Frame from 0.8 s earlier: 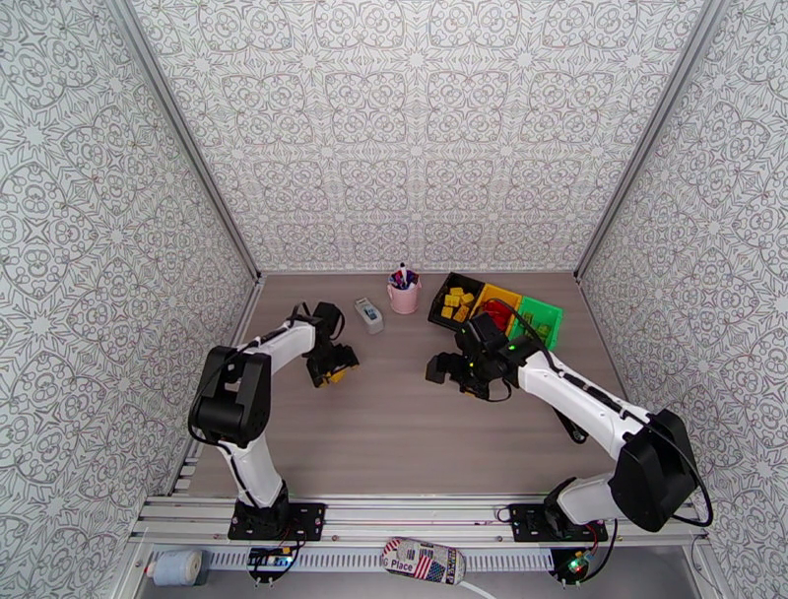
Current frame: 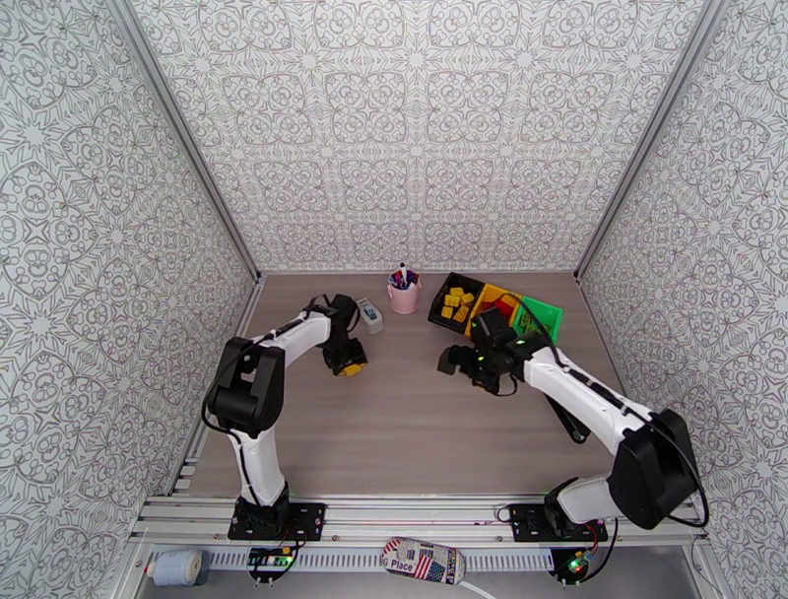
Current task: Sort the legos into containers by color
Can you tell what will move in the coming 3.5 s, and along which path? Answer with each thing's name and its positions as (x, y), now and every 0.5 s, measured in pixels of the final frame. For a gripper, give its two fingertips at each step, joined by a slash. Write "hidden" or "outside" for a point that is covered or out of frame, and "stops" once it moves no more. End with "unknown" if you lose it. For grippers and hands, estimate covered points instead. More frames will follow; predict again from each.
yellow lego brick: (352, 369) (422, 323) (457, 296) (463, 302) stops
left gripper: (347, 373)/(358, 365) (417, 328)/(430, 318) (451, 302)/(459, 290) (432, 330)/(461, 301) (313, 317)/(362, 313) (252, 366)/(302, 355) (256, 361)/(301, 350) (259, 345)/(303, 338)
right gripper: (478, 387)/(454, 367) (507, 381)/(485, 361) (516, 387)/(494, 366) (524, 391)/(500, 369) (555, 373)/(523, 346) (573, 362)/(527, 353) (566, 354)/(520, 350) (564, 346)/(518, 346)

